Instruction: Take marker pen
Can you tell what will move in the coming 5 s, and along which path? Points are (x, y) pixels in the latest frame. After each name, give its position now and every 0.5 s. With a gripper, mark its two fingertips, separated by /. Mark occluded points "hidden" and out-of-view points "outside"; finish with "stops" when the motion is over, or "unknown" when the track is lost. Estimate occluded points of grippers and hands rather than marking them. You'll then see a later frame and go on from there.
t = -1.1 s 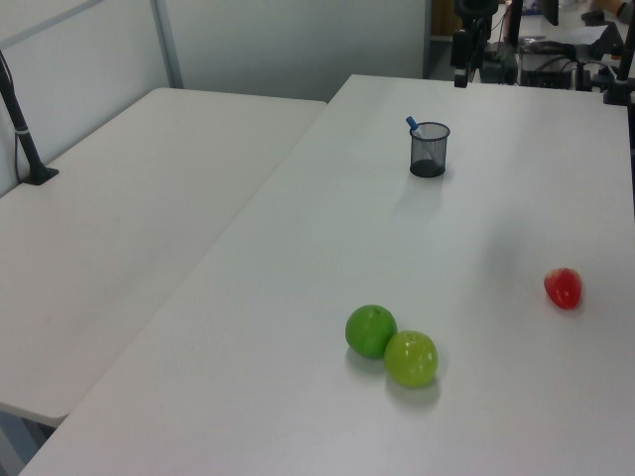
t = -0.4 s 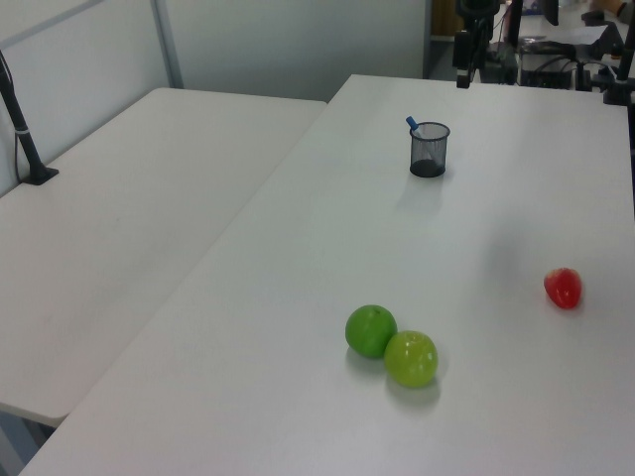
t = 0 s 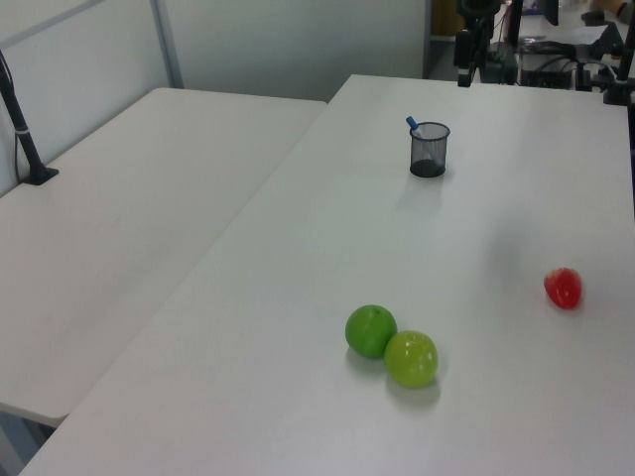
blue and white marker pen: (425, 144) (425, 144) (425, 144) (425, 144) (425, 144) (425, 144) (425, 144) (424, 145) (423, 144) (425, 109) (429, 89)
gripper: (478, 67)/(464, 85) (494, 52)/(481, 70) (494, 39)/(480, 57) (468, 47)/(453, 65) (439, 85)/(424, 103) (425, 106)/(411, 124) (413, 120)/(405, 129) (410, 124)/(407, 127) (410, 122)/(407, 126) (411, 90)/(408, 93) (417, 44)/(414, 48)

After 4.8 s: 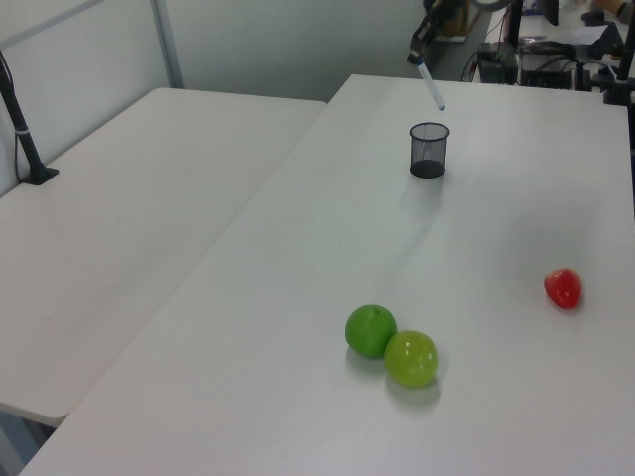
blue and white marker pen: (429, 82) (430, 98) (445, 126) (459, 161) (459, 194) (450, 214) (442, 232) (439, 243) stops
gripper: (415, 55)/(412, 59) (414, 56)/(410, 60) (423, 105)/(420, 108) (434, 148)/(432, 153) (434, 179)/(432, 183) (422, 203)/(420, 208) (422, 200)/(417, 213) (423, 189)/(415, 213) (422, 187)/(413, 210) (437, 133)/(424, 158) (479, 75)/(463, 98)

